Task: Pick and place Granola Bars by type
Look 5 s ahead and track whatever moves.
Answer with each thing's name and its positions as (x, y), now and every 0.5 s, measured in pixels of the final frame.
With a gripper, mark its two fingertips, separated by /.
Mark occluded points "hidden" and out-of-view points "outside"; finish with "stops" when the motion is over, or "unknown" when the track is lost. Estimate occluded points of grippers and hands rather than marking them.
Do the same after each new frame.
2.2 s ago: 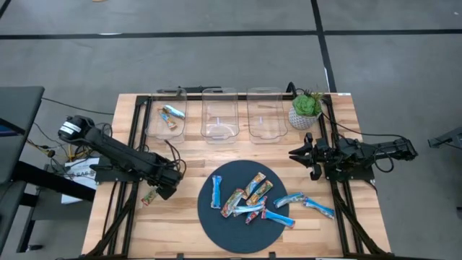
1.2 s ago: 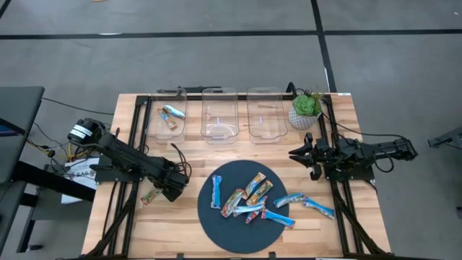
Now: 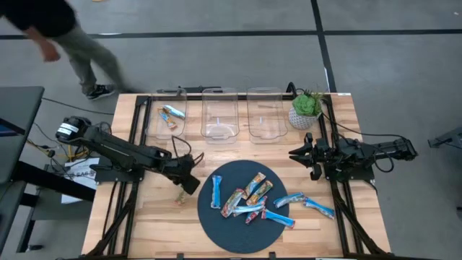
green and red granola bar: (181, 196) (202, 169) (219, 145) (214, 127) (210, 110) (209, 105) hidden hidden (216, 115) (218, 127) (219, 130)
robot's left gripper: (194, 184)/(195, 185) (216, 151)/(217, 151) (220, 135)/(220, 135) (219, 128)/(219, 128) (209, 100)/(210, 101) (209, 98)/(210, 99) (220, 96)/(221, 98) (225, 103)/(225, 105) (226, 109)/(226, 111) (226, 123)/(226, 125) (227, 124)/(227, 127)

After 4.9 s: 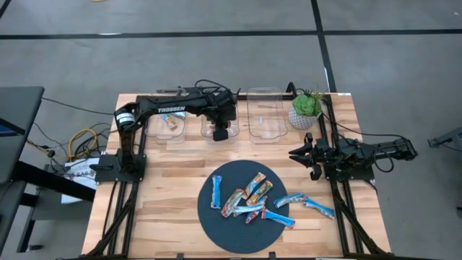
robot's left gripper: (227, 124)/(227, 127) (226, 122)/(227, 127) (226, 116)/(227, 121) (226, 117)/(229, 121) (226, 129)/(228, 134) (224, 161)/(224, 167) (219, 180)/(221, 185) (226, 190)/(229, 193) (229, 196)/(235, 203) (228, 196)/(236, 206) (229, 198)/(236, 207)

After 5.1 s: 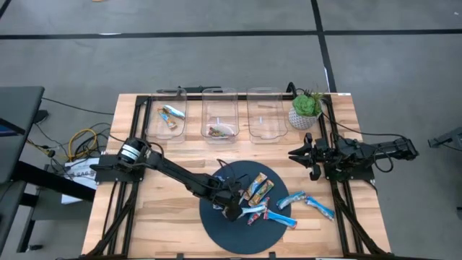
green and red granola bar: (234, 203) (234, 203) (232, 203) (239, 201) (258, 185) (273, 179) (267, 156) (250, 122) (229, 103) hidden (219, 116)
robot's left gripper: (229, 198)/(236, 207) (228, 198)/(234, 206) (229, 200)/(232, 203) (238, 203)/(239, 204) (265, 195)/(265, 196) (274, 182)/(274, 183) (268, 158)/(269, 159) (245, 119)/(246, 120) (227, 101)/(227, 102) (221, 103)/(222, 104) (219, 114)/(219, 115)

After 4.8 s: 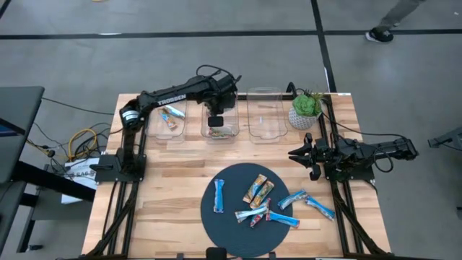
green and red granola bar: (219, 113) (219, 120) (219, 122) stops
robot's left gripper: (220, 110)/(220, 111) (221, 116)/(221, 117) (223, 120)/(223, 121) (223, 120)/(223, 121) (223, 118)/(223, 123) (223, 112)/(223, 118) (228, 100)/(229, 106) (232, 103)/(233, 108) (240, 125)/(241, 131) (246, 153)/(248, 160) (248, 183)/(249, 191)

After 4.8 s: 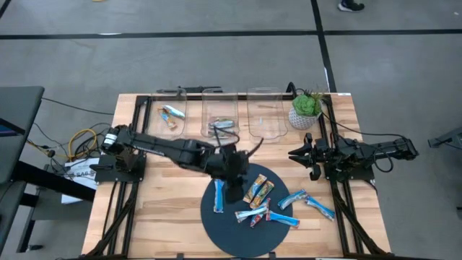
blue and white granola bar: (251, 214) (251, 214) (251, 214) (251, 214) (251, 214) (251, 214) (252, 213) (261, 209) (276, 205) (288, 197) (283, 179)
robot's left gripper: (247, 174)/(248, 182) (250, 185)/(250, 192) (253, 192)/(254, 202) (252, 198)/(254, 211) (248, 209)/(250, 221) (246, 210)/(248, 221) (247, 209)/(248, 217) (250, 213)/(250, 217) (269, 211)/(269, 216) (279, 196)/(280, 201) (273, 178)/(274, 182)

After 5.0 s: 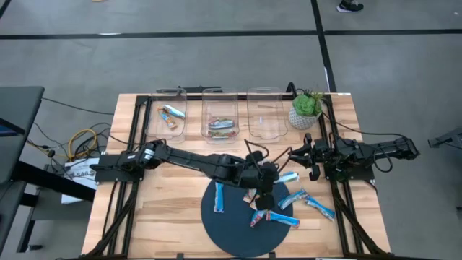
blue and white granola bar: (283, 179) (274, 155) (268, 152) (253, 155) (218, 151) (193, 148) (182, 148) (176, 133) (171, 119) (165, 104) (162, 106)
robot's left gripper: (273, 178)/(274, 182) (264, 156)/(265, 160) (261, 153)/(262, 157) (246, 155)/(247, 159) (213, 152)/(214, 156) (186, 150)/(188, 153) (177, 150)/(178, 154) (176, 144)/(178, 147) (173, 124)/(176, 126) (165, 111)/(168, 111) (162, 109)/(164, 107)

